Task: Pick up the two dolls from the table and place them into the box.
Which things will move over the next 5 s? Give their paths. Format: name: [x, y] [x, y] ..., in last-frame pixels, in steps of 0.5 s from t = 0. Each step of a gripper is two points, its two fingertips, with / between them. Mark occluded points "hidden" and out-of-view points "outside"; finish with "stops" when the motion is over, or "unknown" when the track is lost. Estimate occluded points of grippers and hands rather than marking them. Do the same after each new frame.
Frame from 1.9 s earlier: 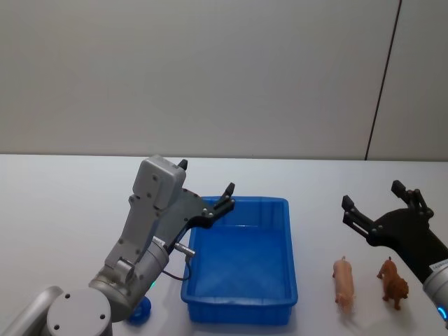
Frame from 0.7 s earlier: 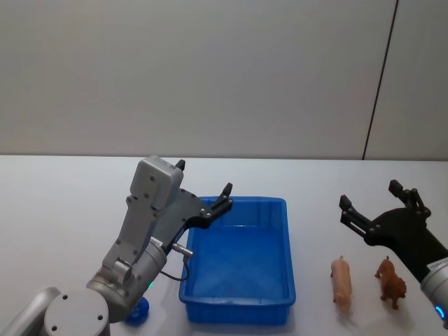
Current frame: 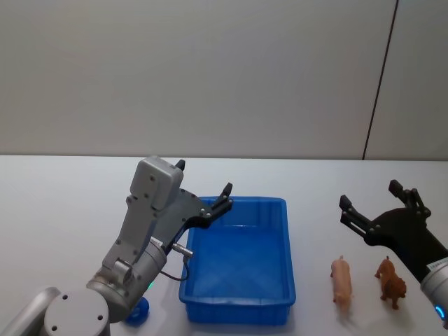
brown toy lion: [393, 283] [393, 283] [393, 283] [393, 283] [394, 282] [395, 282] [394, 278] [391, 256] [373, 229] [330, 218] [266, 259]
robot's right gripper: [342, 203]/[388, 187] [349, 205]/[395, 191] [363, 223]/[410, 210] [379, 250]/[425, 237] [382, 278]/[427, 265] [372, 292]/[408, 279] [380, 291]/[399, 284] [383, 268]/[402, 261] [364, 243]/[384, 234] [324, 234]/[342, 223] [265, 239]/[285, 221]

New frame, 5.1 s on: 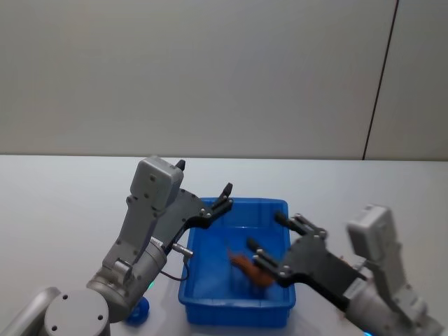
brown toy lion: [252, 270] [236, 245] [233, 240] stops
pink toy pig: [342, 284] [342, 284] [342, 284] [342, 284] [342, 284] [342, 284] [342, 284] [342, 284] [340, 279] [331, 251] [285, 262]
robot's right gripper: [251, 243]/[274, 220] [217, 250]/[251, 215] [236, 245]/[273, 215] [274, 248]/[314, 223] [306, 261]/[348, 241] [319, 276]/[362, 259] [322, 286]/[364, 269] [325, 290]/[354, 279] [331, 287]/[346, 282] [320, 259]/[336, 254] [293, 236]/[309, 229]

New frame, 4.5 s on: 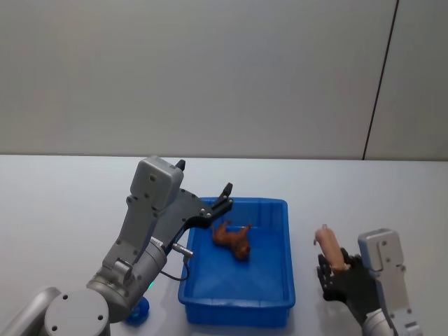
pink toy pig: [331, 251] [285, 262] [239, 274] [219, 278] stops
robot's left gripper: [181, 162]/[226, 184] [181, 162]/[226, 184] [181, 162]/[226, 184] [181, 162]/[226, 184] [181, 162]/[226, 184] [179, 163]/[224, 185] [153, 179]/[199, 195] [118, 220]/[166, 228] [106, 257]/[152, 263] [105, 282]/[149, 290] [105, 289]/[148, 297]
robot's right gripper: [320, 259]/[336, 254] [293, 236]/[309, 229] [252, 233]/[276, 219] [252, 234]/[292, 213] [292, 224]/[334, 209] [332, 221]/[378, 210] [344, 220]/[392, 210] [348, 220]/[396, 210] stops

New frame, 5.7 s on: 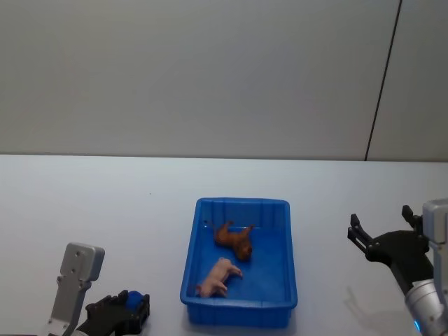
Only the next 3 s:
round blue toy: [134, 307] [145, 280] [156, 253] [167, 227] [196, 231] [211, 285] [209, 296]
robot's left gripper: [122, 293]/[142, 297] [129, 288]/[140, 290] [136, 250]/[144, 252] [164, 216]/[170, 219] [200, 206]/[210, 212] [232, 201]/[254, 223] [242, 198]/[272, 231]

